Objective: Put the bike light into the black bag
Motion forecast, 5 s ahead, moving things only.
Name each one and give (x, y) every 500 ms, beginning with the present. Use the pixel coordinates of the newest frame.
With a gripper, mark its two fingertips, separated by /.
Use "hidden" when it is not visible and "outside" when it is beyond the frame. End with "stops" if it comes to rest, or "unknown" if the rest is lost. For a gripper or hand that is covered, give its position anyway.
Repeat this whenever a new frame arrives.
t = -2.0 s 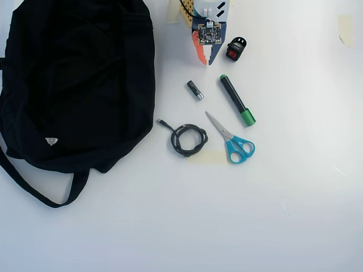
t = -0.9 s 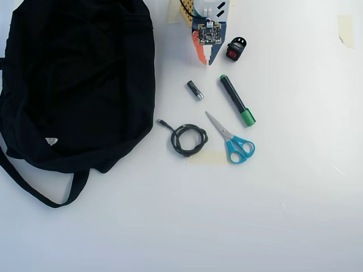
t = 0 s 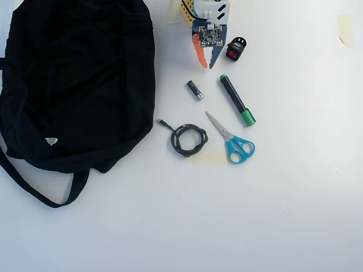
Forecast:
orange and blue gripper: (206, 68)/(210, 69) (227, 91)/(233, 92) (244, 107)/(249, 107) (261, 123)/(266, 122) (259, 112)/(264, 111) (245, 84)/(250, 82) (231, 56)/(235, 52) (230, 53)/(239, 45) (238, 55)/(251, 42) (238, 57)/(251, 45) (234, 57)/(250, 44)

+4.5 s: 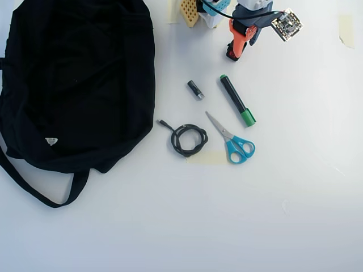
black and red bike light: (237, 49) (237, 49) (237, 49) (237, 49) (237, 49) (237, 49) (237, 49) (237, 49) (239, 51) (250, 57) (243, 67)
orange and blue gripper: (238, 57)/(251, 45) (234, 57)/(250, 44) (230, 57)/(249, 43) (226, 57)/(248, 42) (223, 54)/(246, 42) (219, 50)/(245, 43) (212, 48)/(244, 46) (214, 51)/(243, 51) (229, 53)/(243, 51) (240, 58)/(250, 56) (232, 66)/(243, 65)

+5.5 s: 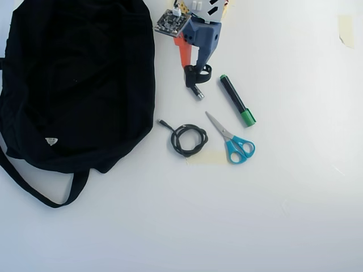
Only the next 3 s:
black and red bike light: (197, 75) (150, 70) (70, 40) (73, 55) stops
orange and blue gripper: (187, 70)/(197, 72) (142, 65)/(151, 71) (67, 37)/(78, 44) (95, 39)/(140, 67) (187, 58)/(192, 61) (195, 73)/(199, 74) (197, 65)/(201, 66)

